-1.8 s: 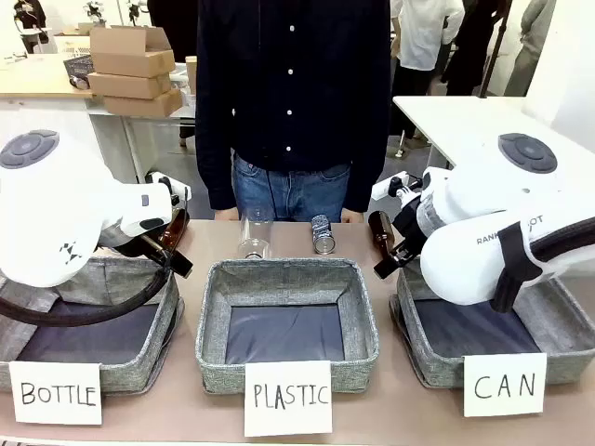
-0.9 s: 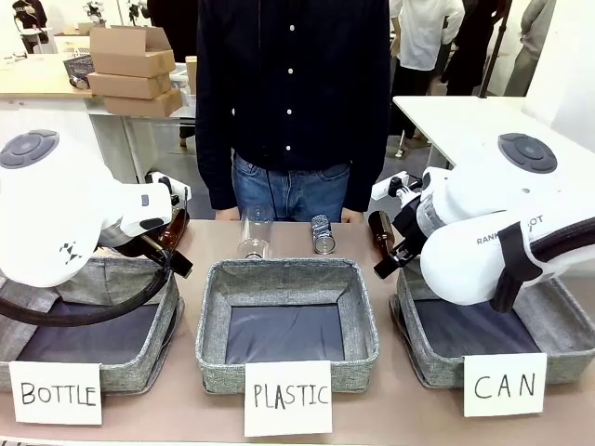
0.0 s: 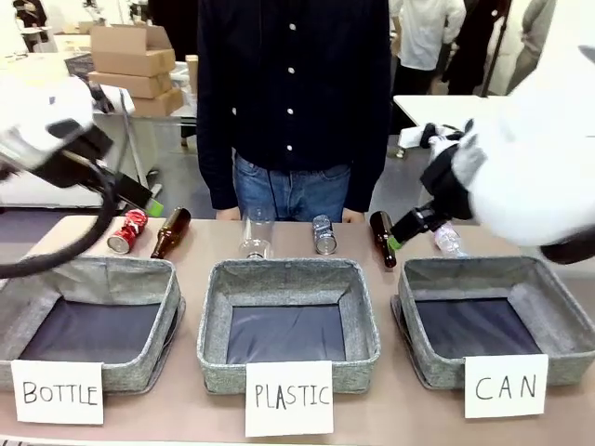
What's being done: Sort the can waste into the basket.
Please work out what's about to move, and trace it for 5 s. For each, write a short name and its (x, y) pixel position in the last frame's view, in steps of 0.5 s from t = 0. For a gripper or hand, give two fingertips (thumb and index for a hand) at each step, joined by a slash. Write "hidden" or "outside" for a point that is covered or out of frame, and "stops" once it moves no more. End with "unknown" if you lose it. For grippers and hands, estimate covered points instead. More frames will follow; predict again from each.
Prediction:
brown glass bottle: (171, 232) (171, 232) (171, 232) (171, 232) (171, 232) hidden hidden hidden (202, 66) (88, 301) (89, 314)
hand on the left: (238, 224)/(231, 232) (237, 224)/(230, 232) (222, 207)/(216, 219) (206, 191)/(202, 205) (197, 181)/(193, 197) outside outside outside (216, 66)/(187, 62) (117, 286)/(70, 293) (172, 253)/(144, 260)
robot's left gripper: (149, 210)/(117, 195) (119, 219)/(97, 198) (100, 223)/(119, 226) (40, 154)/(74, 200) (35, 161)/(73, 202) stops
robot's right gripper: (428, 228)/(392, 244) (433, 239)/(398, 253) (463, 214)/(448, 181) (501, 193)/(509, 144) (504, 198)/(512, 147) (505, 198)/(512, 147) (504, 198)/(511, 148) (456, 199)/(437, 165) (436, 196)/(407, 173) (394, 186)/(359, 172) (359, 220)/(326, 217)

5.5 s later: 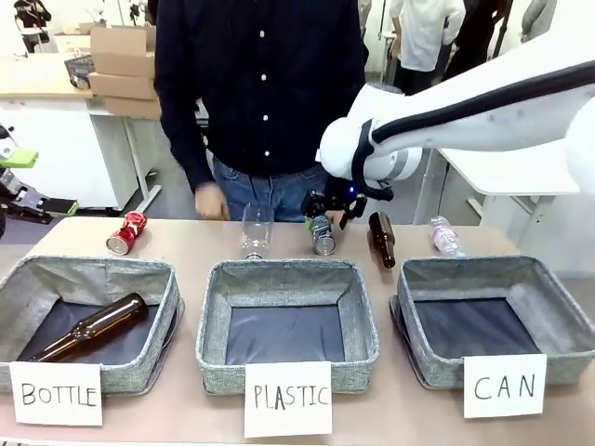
large clear plastic bottle: (256, 233) (256, 233) (256, 233) (256, 233) (256, 233) (253, 198) hidden hidden hidden (282, 327) (283, 326)
black and silver can: (323, 234) (323, 234) (324, 235) (344, 224) (364, 214) (423, 218) (485, 263) (469, 318) (479, 324) (496, 320) (496, 320)
hand on the left: (228, 220)/(218, 227) (218, 224)/(209, 231) (220, 223)/(212, 230) (241, 222)/(224, 230) (263, 221)/(237, 229) (276, 188)/(236, 198) outside (284, 1)/(270, 0) (286, 161)/(272, 169) (283, 311)/(268, 327) (257, 217)/(247, 227)
hand on the right: (328, 222)/(335, 229) outside outside outside outside (343, 221)/(351, 227) (343, 219)/(351, 226) (343, 222)/(351, 228) (344, 221)/(352, 225) (344, 220)/(352, 223) (335, 221)/(342, 227)
robot's right gripper: (340, 222)/(308, 220) (336, 231)/(306, 231) (334, 231)/(314, 232) (332, 231)/(319, 232) (341, 223)/(328, 224) (432, 219)/(420, 218) (503, 280)/(494, 282) (507, 263)/(487, 268) (507, 256)/(485, 261) (488, 192)/(484, 160) (484, 199)/(476, 167)

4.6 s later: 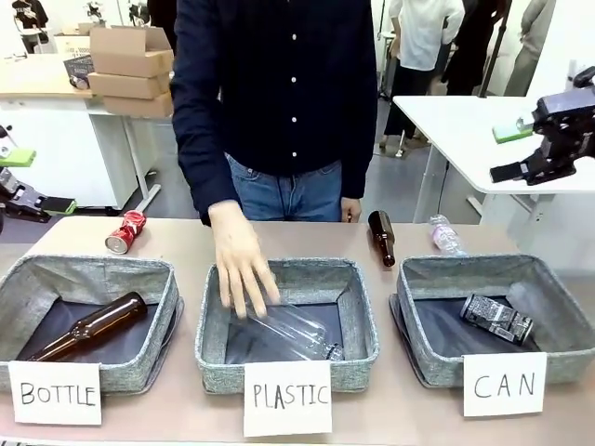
small plastic bottle with pink label: (447, 238) (447, 238) (447, 238) (447, 238) (447, 238) (447, 238) (448, 229) (454, 191) hidden (318, 15) (317, 177)
hand on the left: (277, 301)/(262, 316) (252, 196)/(243, 205) (224, 222)/(217, 230) (231, 222)/(224, 231) (239, 223)/(231, 231) (243, 223)/(235, 231) (244, 222)/(236, 230) (243, 222)/(234, 230) (242, 222)/(234, 230) (240, 222)/(232, 230) (237, 221)/(228, 229)
hand on the right: (343, 220)/(351, 224) (333, 221)/(340, 228) (327, 220)/(335, 224) (342, 221)/(351, 223) (357, 221)/(367, 222) (392, 231)/(411, 230) (431, 235)/(461, 228) (434, 200)/(462, 182) outside (305, 19)/(316, 4) (303, 184)/(317, 188)
robot's left gripper: (33, 163)/(70, 204) (33, 163)/(70, 204) (33, 163)/(70, 204) (75, 174)/(89, 203) (160, 190)/(136, 190) (108, 191)/(70, 187) (121, 198)/(85, 193) (145, 226)/(112, 220) (151, 235)/(118, 231) stops
robot's right gripper: (489, 177)/(491, 139) (484, 200)/(476, 170) stops

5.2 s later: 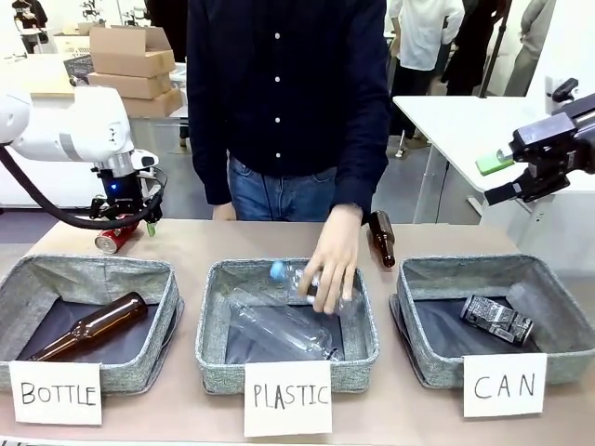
small plastic bottle with pink label: (316, 285) (315, 300) (314, 309) stops
red soda can: (118, 231) (120, 231) (123, 231) (125, 230) (117, 227) (113, 226) (111, 227) (113, 226) (114, 225) (113, 216) (100, 197)
brown glass bottle: (382, 237) (382, 237) (382, 237) (382, 237) (382, 237) (382, 237) (382, 237) (356, 182) (309, 59) (299, 1) (297, 0)
hand on the left: (235, 220)/(227, 229) (233, 222)/(225, 230) (228, 223)/(220, 231) (219, 222)/(211, 230) (219, 223)/(211, 231) (229, 223)/(221, 231) (239, 222)/(231, 230) stops
hand on the right: (301, 295)/(317, 310) (313, 227)/(317, 235) (323, 196)/(323, 200) (329, 220)/(337, 225) (329, 220)/(337, 225) (335, 213)/(343, 217) (348, 213)/(360, 217) (340, 189)/(362, 185) (300, 70)/(313, 60) (301, 1)/(313, 0) (299, 1)/(311, 0)
robot's left gripper: (141, 237)/(125, 236) (136, 238)/(133, 238) (134, 235)/(133, 235) (143, 235)/(134, 235) (143, 209)/(117, 208) (123, 198)/(90, 197) (135, 217)/(104, 215) (139, 224)/(111, 222) (133, 226)/(114, 225) (130, 224)/(115, 223) (110, 179)/(96, 182)

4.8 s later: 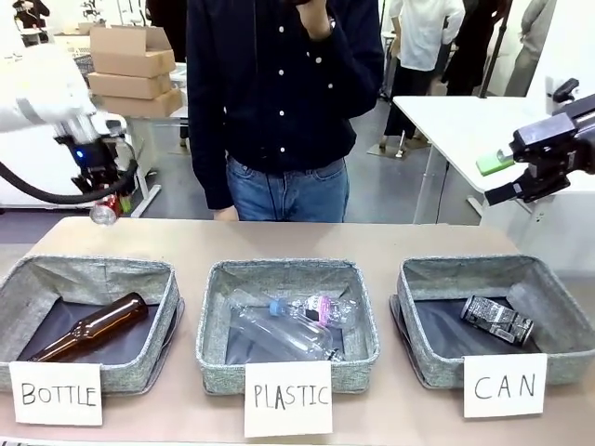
red soda can: (108, 203) (88, 187) (73, 174) (236, 143) (377, 239) (449, 276) (464, 279) (486, 278) (513, 276) (495, 311) (451, 322)
robot's left gripper: (125, 207)/(110, 208) (77, 167)/(67, 168) (98, 170)/(86, 172) (255, 138)/(244, 138) (412, 235)/(398, 216) (474, 283)/(469, 256) (515, 304)/(508, 277) (507, 298)/(498, 273) (551, 281)/(535, 253) (544, 283)/(520, 243) (498, 252)/(473, 208)
robot's right gripper: (487, 199)/(479, 169) (487, 199)/(479, 169) (490, 197)/(481, 167) outside outside outside stops

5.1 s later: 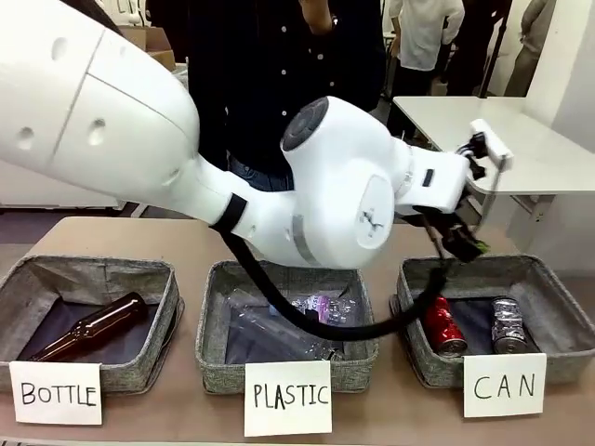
brown glass bottle: (91, 328) (91, 328) (91, 328) (91, 328) (91, 328) (89, 328) (83, 327) (78, 326) stops
hand on the left: outside (240, 222)/(232, 230) (247, 218)/(239, 227) (256, 128)/(247, 133) (242, 0)/(230, 0) (207, 63)/(190, 62) (167, 219)/(139, 216) (159, 300)/(132, 300) (224, 189)/(224, 199) (211, 223)/(203, 231) (210, 224)/(203, 232)
hand on the right: outside outside outside outside outside (311, 160)/(318, 172) (325, 188)/(329, 197) (334, 213)/(337, 218) (326, 220)/(334, 224) (327, 220)/(334, 224) (332, 220)/(339, 224)
robot's left gripper: (486, 249)/(462, 206) (322, 235)/(304, 207) (199, 198)/(175, 196) (77, 127)/(74, 166) (64, 118)/(67, 161) stops
robot's right gripper: outside outside (560, 154)/(530, 126) (468, 145)/(444, 108) stops

